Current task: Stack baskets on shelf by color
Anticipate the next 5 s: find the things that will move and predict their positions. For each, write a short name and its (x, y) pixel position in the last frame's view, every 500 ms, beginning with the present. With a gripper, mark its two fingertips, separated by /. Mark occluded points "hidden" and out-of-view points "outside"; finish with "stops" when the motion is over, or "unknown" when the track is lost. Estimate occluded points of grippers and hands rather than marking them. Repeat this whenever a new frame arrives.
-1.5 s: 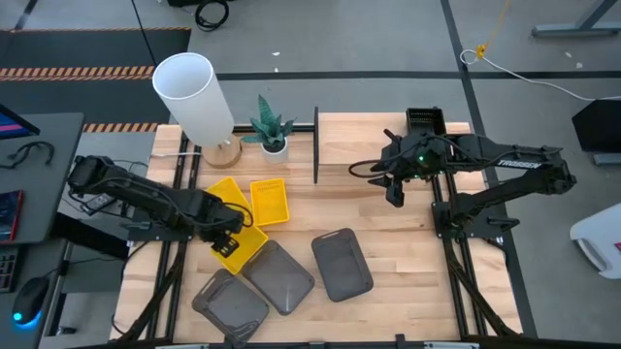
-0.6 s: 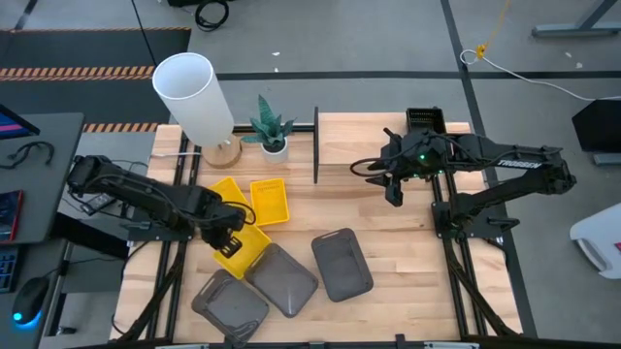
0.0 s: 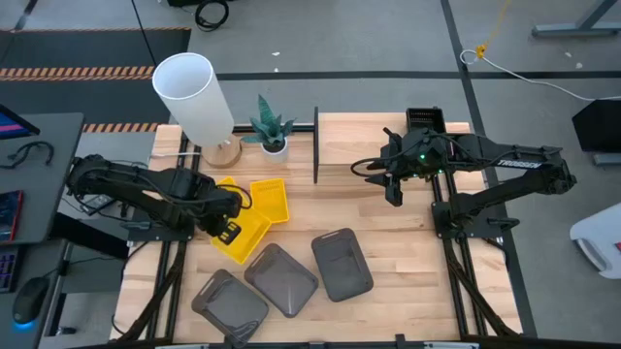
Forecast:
yellow basket: (242, 236) (237, 214) (233, 193) (231, 197) (230, 206) stops
robot's left gripper: (219, 233)/(220, 234) (212, 204)/(213, 204) (219, 202)/(219, 202) (217, 215)/(218, 215) (214, 224)/(222, 222) (252, 223)/(259, 225) (272, 221)/(277, 225) (273, 219)/(275, 226) (268, 224)/(271, 232) (277, 227)/(277, 227) (280, 217)/(280, 217)

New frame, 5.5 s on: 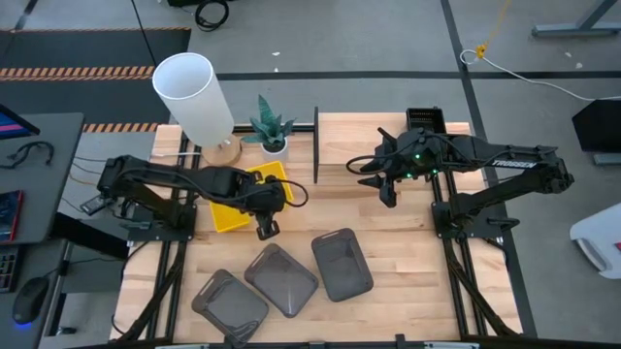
yellow basket: (269, 186) (239, 179) (225, 191) (226, 199) (233, 202) stops
robot's left gripper: (273, 209)/(273, 209) (246, 204)/(246, 204) (229, 213)/(229, 213) (231, 220)/(231, 220) (238, 225)/(238, 226) (236, 220)/(239, 229) (245, 231)/(248, 241) (237, 261)/(239, 267) (223, 271)/(229, 274) (198, 276)/(210, 282) (201, 278)/(212, 287)
robot's right gripper: (358, 182)/(359, 172) (359, 183)/(360, 172) (357, 181)/(358, 170) (357, 183)/(358, 172) (357, 172)/(360, 161) (354, 163)/(358, 153) (347, 151)/(351, 141) (346, 138)/(350, 127) (347, 127)/(352, 115) stops

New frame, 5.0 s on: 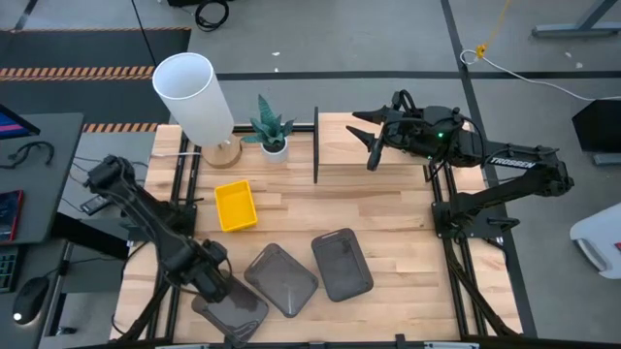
translucent gray basket: (230, 306) (231, 307) (236, 311) (236, 316) (256, 299) (274, 282) (277, 278) stops
robot's left gripper: (201, 278)/(212, 287) (210, 286)/(217, 293) (216, 292)/(220, 295) (216, 298)/(216, 298) (243, 281)/(243, 281) (259, 258)/(259, 258) (256, 256)/(256, 256) (252, 247)/(257, 252) (271, 235)/(277, 243) (290, 220)/(294, 228) (310, 223)/(313, 230)
robot's right gripper: (347, 126)/(352, 114) (346, 129)/(350, 117) (345, 132)/(349, 119) (345, 133)/(349, 121) (345, 136)/(349, 124) (346, 135)/(349, 123) (346, 132)/(351, 120) (347, 133)/(351, 122) (339, 175)/(341, 165) (337, 201)/(339, 193) (352, 184)/(356, 176)

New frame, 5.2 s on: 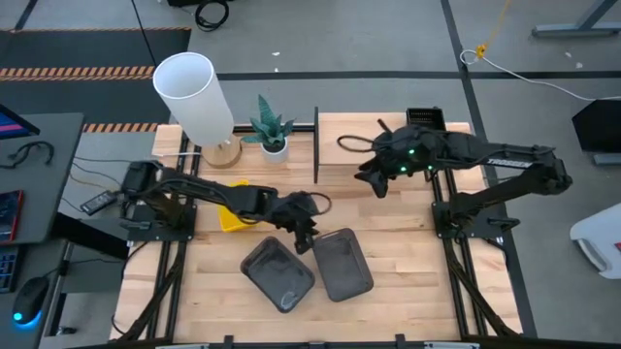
translucent gray basket: (342, 265) (342, 265) (341, 263) (338, 255) (324, 254) (310, 252) (295, 257) (289, 266) (284, 270) (279, 272) (279, 273)
robot's left gripper: (315, 226)/(318, 233) (326, 231)/(330, 243) (323, 235)/(325, 239) (322, 230)/(322, 230) (315, 218)/(316, 219) (294, 223)/(295, 223) (274, 231)/(274, 232) (268, 239)/(268, 239) (254, 250)/(255, 250) stops
robot's right gripper: (355, 177)/(358, 170) (358, 168)/(361, 161) (357, 170)/(360, 163) (357, 169)/(360, 162) (358, 169)/(360, 162) (358, 166)/(360, 158) (358, 165)/(360, 157) (358, 161)/(361, 152) (358, 154)/(361, 145) (357, 147)/(361, 137) (357, 149)/(360, 139)

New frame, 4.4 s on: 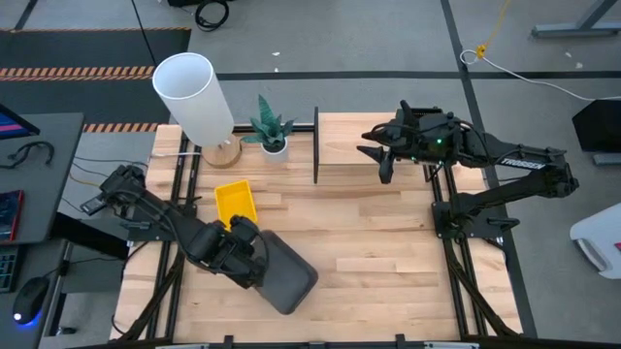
translucent gray basket: (278, 274) (278, 274) (278, 274) (277, 274) (278, 275) (283, 277) (292, 267) (306, 234) (321, 195) (336, 157) (335, 136)
translucent gray basket: (278, 276) (278, 276) (278, 276) (277, 276) (278, 276) (283, 278) (292, 268) (306, 235) (321, 197) (336, 159) (335, 137)
translucent gray basket: (279, 272) (279, 273) (278, 273) (277, 273) (278, 274) (283, 276) (292, 266) (306, 233) (321, 194) (336, 155) (335, 134)
robot's left gripper: (250, 248)/(250, 249) (253, 249)/(254, 249) (254, 246)/(261, 252) (255, 239)/(262, 247) (256, 250)/(262, 257) (258, 257)/(264, 263) (269, 246)/(270, 247) (292, 204)/(293, 205) (303, 158)/(304, 159) (323, 127)/(323, 127) (319, 105)/(320, 106)
robot's right gripper: (357, 147)/(361, 136) (357, 149)/(360, 139) (356, 150)/(360, 140) (356, 152)/(359, 142) (356, 155)/(359, 145) (355, 154)/(358, 144) (355, 153)/(358, 143) (357, 154)/(359, 144) (381, 135)/(385, 126) (384, 138)/(387, 129) (377, 137)/(382, 129)

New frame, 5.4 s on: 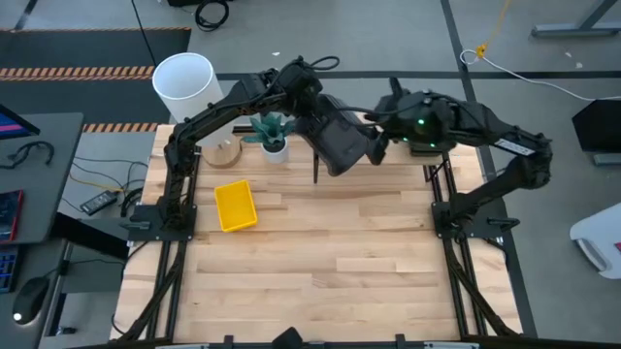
translucent gray basket: (333, 135) (333, 137) (336, 140) (339, 142) (357, 138) (375, 133) (382, 131) (384, 132) (386, 129) stops
translucent gray basket: (333, 137) (333, 139) (336, 142) (339, 144) (357, 140) (375, 136) (382, 134) (384, 135) (386, 132) stops
translucent gray basket: (333, 133) (333, 135) (336, 138) (339, 141) (357, 135) (375, 130) (382, 128) (384, 129) (386, 126) stops
robot's left gripper: (315, 108)/(315, 109) (314, 113)/(315, 114) (316, 117)/(317, 118) (317, 116)/(320, 119) (314, 107)/(326, 118) (314, 105)/(323, 116) (328, 125)/(332, 136) (320, 147)/(323, 157) (323, 154)/(327, 164) stops
robot's right gripper: (357, 128)/(364, 118) (345, 130)/(355, 115) (345, 135)/(352, 124) (350, 128)/(351, 127) (355, 133)/(356, 132) (389, 120)/(389, 119) (399, 113)/(400, 113) (398, 123)/(399, 123) (405, 124)/(405, 124) stops

